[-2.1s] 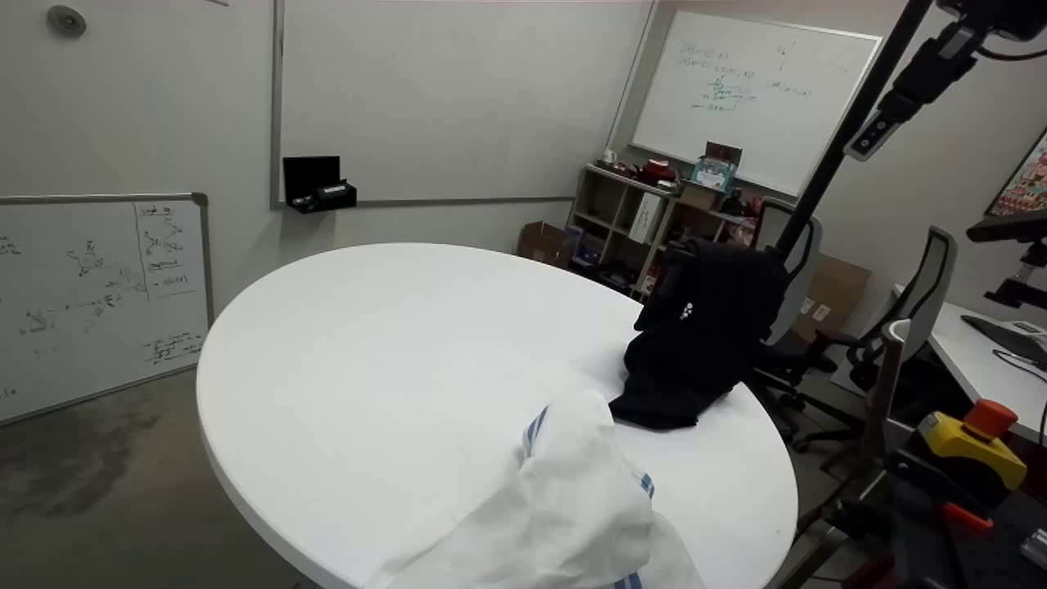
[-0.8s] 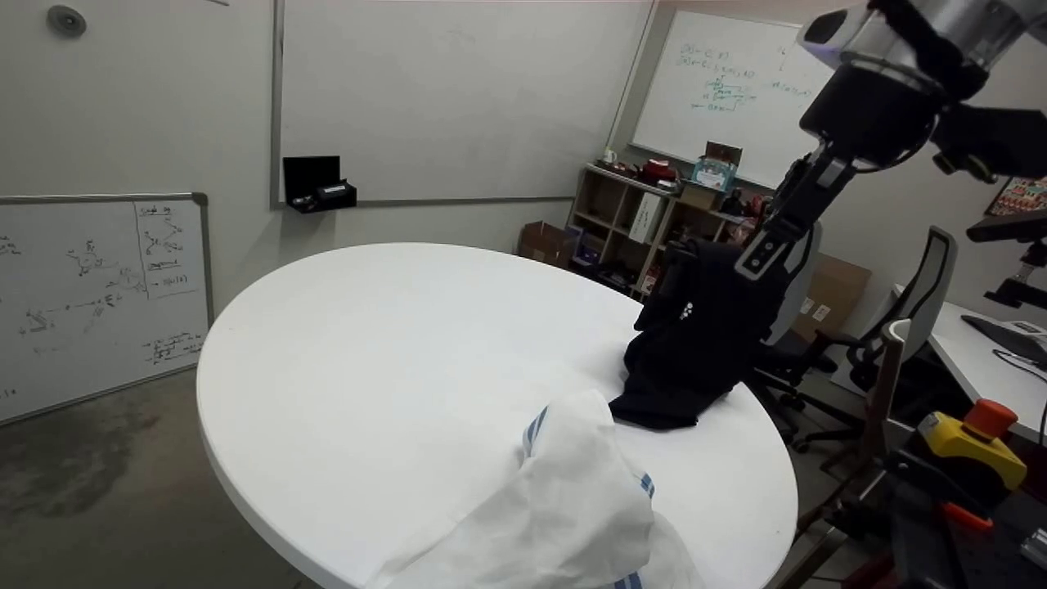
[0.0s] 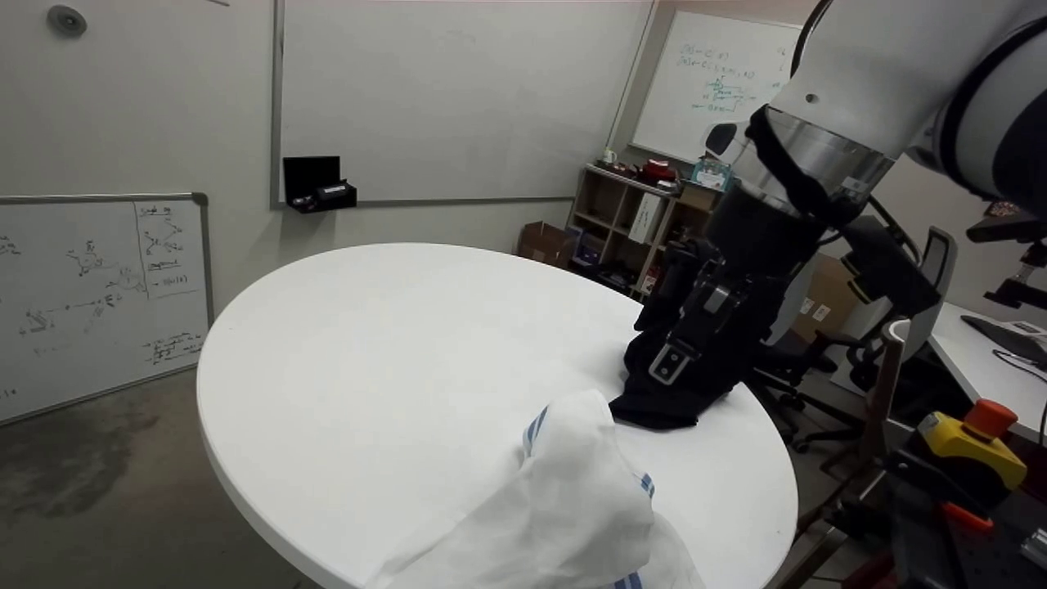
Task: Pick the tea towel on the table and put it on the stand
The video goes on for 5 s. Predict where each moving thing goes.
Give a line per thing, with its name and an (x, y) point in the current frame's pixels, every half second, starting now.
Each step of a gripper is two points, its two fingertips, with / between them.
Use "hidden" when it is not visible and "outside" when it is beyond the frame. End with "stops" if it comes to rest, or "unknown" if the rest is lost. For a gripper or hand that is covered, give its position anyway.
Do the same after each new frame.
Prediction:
gripper: (678, 337)/(657, 377) (675, 371)/(651, 421) (675, 377)/(651, 427) (670, 375)/(650, 420) (660, 404)/(645, 448) (644, 453)/(629, 498) (619, 490)/(604, 540) (599, 512)/(589, 541) (595, 518)/(589, 537) (586, 514)/(585, 517) (586, 491)/(585, 494)

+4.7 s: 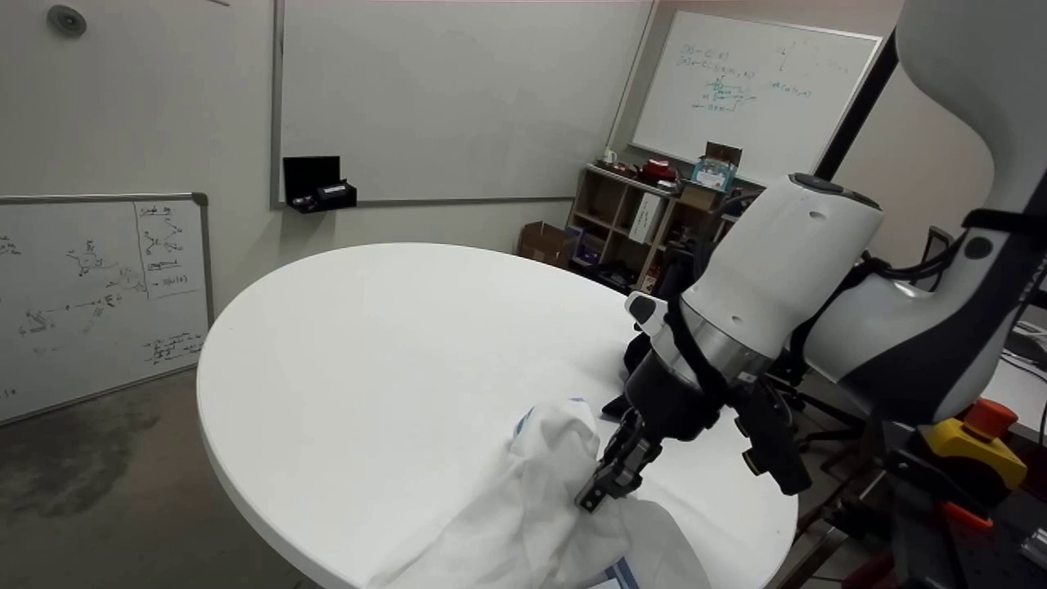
white tea towel with blue stripes: (550, 524) (554, 505) (578, 442) (616, 380) (654, 318) (702, 271) (769, 218) (861, 191) (903, 174) (888, 154) (852, 183)
gripper: (583, 509)/(582, 512) (593, 474)/(592, 477) (631, 389)/(630, 391) (680, 288)/(679, 290) (698, 247)/(698, 248) (726, 221)/(725, 223) (798, 166)/(796, 167) (901, 136)/(898, 137) (954, 116)/(951, 118) (940, 89)/(936, 90) (889, 125)/(885, 127)

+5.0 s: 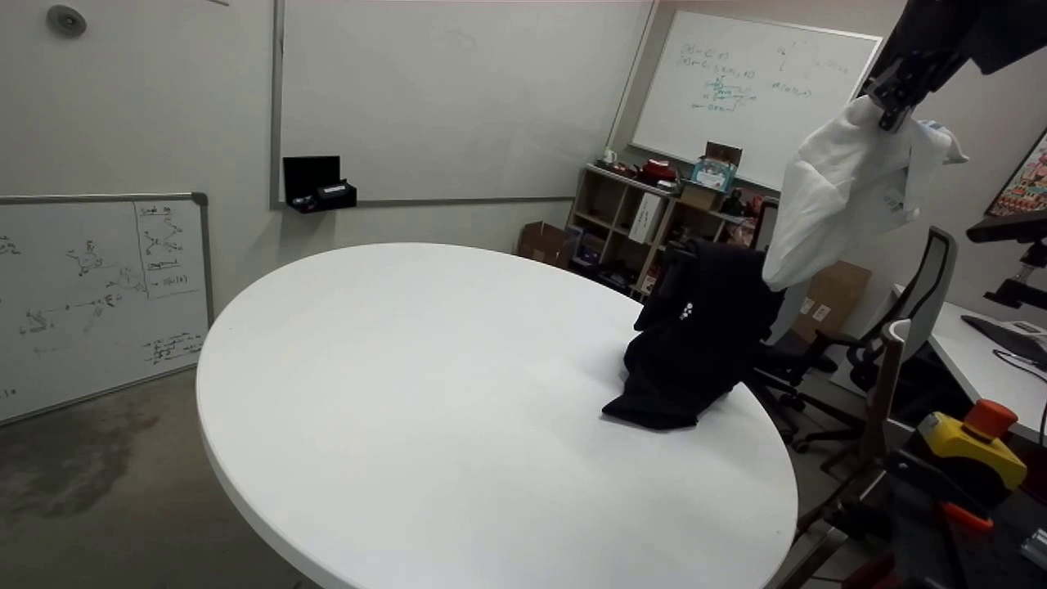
white tea towel with blue stripes: (852, 183) (811, 217) (773, 246) (757, 250) (748, 256) (743, 263) stops
gripper: (889, 125)/(885, 127) (838, 160)/(835, 162) (788, 188)/(785, 190) (759, 187)/(756, 189) (739, 201)/(736, 203) (728, 208)/(725, 209) (726, 203)/(711, 213) (730, 185)/(690, 210) (710, 168)/(670, 197) (693, 214)/(664, 246) (688, 237)/(665, 272)

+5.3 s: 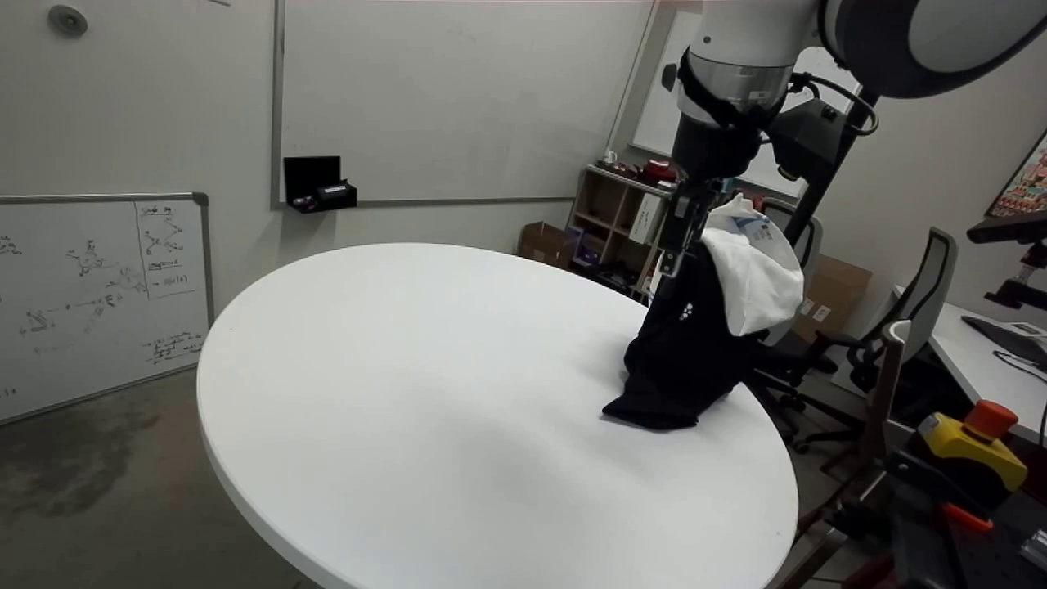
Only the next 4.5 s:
gripper: (688, 237)/(665, 272) (694, 236)/(670, 269) (743, 223)/(713, 247) (769, 223)/(734, 240) (761, 225)/(726, 238) (755, 225)/(716, 232) (768, 224)/(726, 229) (779, 216)/(734, 221) (757, 222)/(715, 227) (700, 230)/(665, 239)

